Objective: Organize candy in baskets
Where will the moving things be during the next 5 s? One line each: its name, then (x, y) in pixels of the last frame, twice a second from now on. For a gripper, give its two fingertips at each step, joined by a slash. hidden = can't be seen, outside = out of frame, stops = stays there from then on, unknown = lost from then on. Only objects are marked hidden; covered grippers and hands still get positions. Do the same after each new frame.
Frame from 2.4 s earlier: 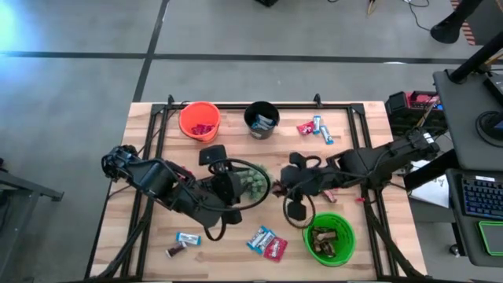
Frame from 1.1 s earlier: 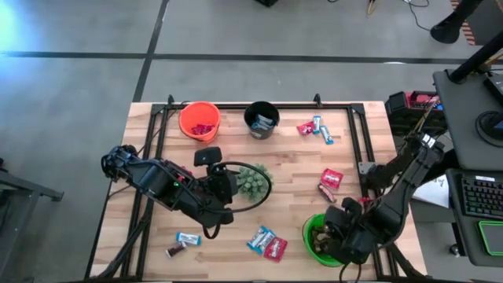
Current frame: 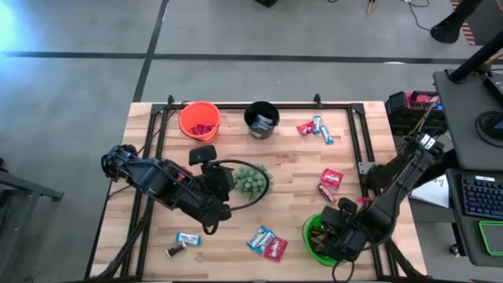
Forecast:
robot's left gripper: (233, 170)/(236, 181) (234, 150)/(238, 161) (229, 113)/(234, 122) (221, 93)/(226, 102) (212, 78)/(217, 88) stops
robot's right gripper: (325, 236)/(328, 226) (306, 205)/(310, 196) (299, 156)/(305, 150) (313, 134)/(321, 130) (325, 140)/(332, 136) (326, 133)/(333, 131) (322, 131)/(330, 129) (323, 136)/(330, 134) (324, 138)/(331, 136) (328, 137)/(330, 137) (333, 137)/(333, 137)

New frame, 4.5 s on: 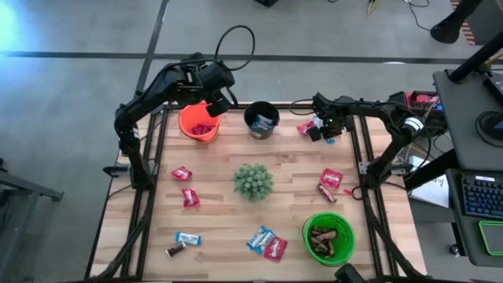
blue candy bar: (328, 134) (332, 134) (320, 122) (303, 107) (285, 100) (266, 110) (262, 119) stops
robot's left gripper: (210, 77)/(215, 86) (210, 77)/(215, 86) (213, 77)/(216, 87) (213, 77)/(216, 87) (209, 75)/(213, 84) (206, 71)/(210, 81) (200, 64)/(204, 74) (204, 70)/(208, 79) (209, 76)/(214, 88) (226, 109)/(229, 120) (229, 143)/(232, 153)
robot's right gripper: (328, 137)/(330, 137) (333, 137)/(333, 137) (331, 131)/(331, 131) (308, 121)/(308, 121) (283, 104)/(283, 104) (267, 114)/(267, 114) (262, 113)/(263, 112) (271, 120)/(275, 115) (302, 127)/(306, 121) (318, 118)/(323, 113) (322, 119)/(328, 114)

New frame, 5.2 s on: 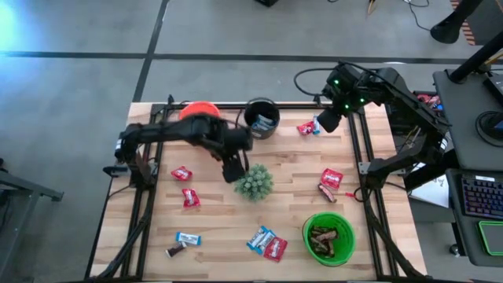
robot's left gripper: (231, 154)/(235, 163) (244, 192)/(250, 200) (254, 224)/(260, 234) (245, 235)/(250, 244) (254, 237)/(259, 247) (255, 233)/(260, 242) (252, 233)/(257, 242) (250, 235)/(256, 244) (253, 241)/(254, 243) (248, 236)/(248, 236) (248, 227)/(248, 227)

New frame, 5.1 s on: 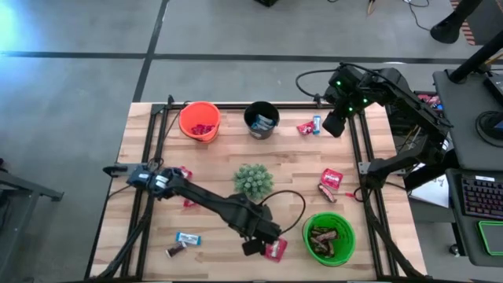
blue candy bar: hidden hidden (256, 160) (250, 130) (244, 111) (244, 106) (245, 103) (248, 102) (251, 100) (254, 99) (257, 100)
robot's left gripper: (247, 224)/(247, 224) (247, 200)/(247, 200) (244, 164)/(245, 164) (239, 131)/(239, 132) (234, 116)/(234, 116) (236, 110)/(236, 111) (237, 110)/(237, 110) (238, 109)/(238, 109) (233, 103)/(234, 109) (226, 103)/(228, 114) (226, 103)/(228, 114)
robot's right gripper: (326, 124)/(330, 117) (322, 126)/(326, 120) (306, 120)/(308, 114) (283, 111)/(284, 106) (258, 113)/(259, 107) (247, 113)/(248, 107) (245, 108)/(247, 103) (242, 107)/(243, 105) (242, 105)/(243, 105) (251, 103)/(251, 103) (259, 96)/(259, 96)

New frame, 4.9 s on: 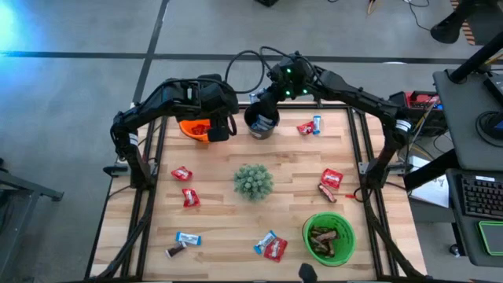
blue candy bar: (256, 97) (260, 110) (261, 119) stops
robot's left gripper: (226, 103)/(228, 114) (225, 100)/(227, 112) (225, 99)/(226, 110) (223, 96)/(226, 107) (209, 91)/(213, 102) (187, 109)/(191, 119) (179, 136)/(183, 145) (169, 157)/(176, 163) (177, 162)/(185, 165) (176, 170)/(183, 174) (178, 176)/(185, 180)
robot's right gripper: (259, 96)/(259, 95) (260, 107)/(260, 107) (259, 112)/(262, 108) (276, 105)/(279, 100) (303, 97)/(308, 92) (307, 106)/(312, 101) (305, 106)/(310, 102) (306, 107)/(310, 102) (305, 110)/(309, 104) (307, 116)/(310, 110) (307, 116)/(310, 110)

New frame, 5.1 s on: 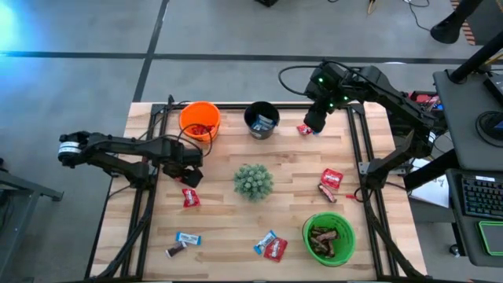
red candy packet: (182, 174) (182, 174) (182, 174) (182, 174) hidden hidden hidden (193, 147) (204, 134) (214, 123) (219, 123)
robot's left gripper: (179, 177)/(186, 180) (180, 176)/(187, 180) (179, 174)/(186, 178) (180, 174)/(186, 178) (179, 177)/(181, 179) (183, 179)/(183, 179) (188, 171)/(188, 171) (194, 154)/(194, 154) (209, 133)/(209, 133) (215, 128)/(215, 128) (224, 128)/(224, 128)
robot's right gripper: (307, 116)/(310, 110) (306, 117)/(309, 111) (305, 118)/(309, 113) (306, 118)/(309, 113) (305, 120)/(308, 115) (305, 119)/(308, 114) (303, 117)/(306, 111) (286, 111)/(288, 107) (261, 114)/(263, 111) (236, 123)/(238, 119) (227, 126)/(230, 122)

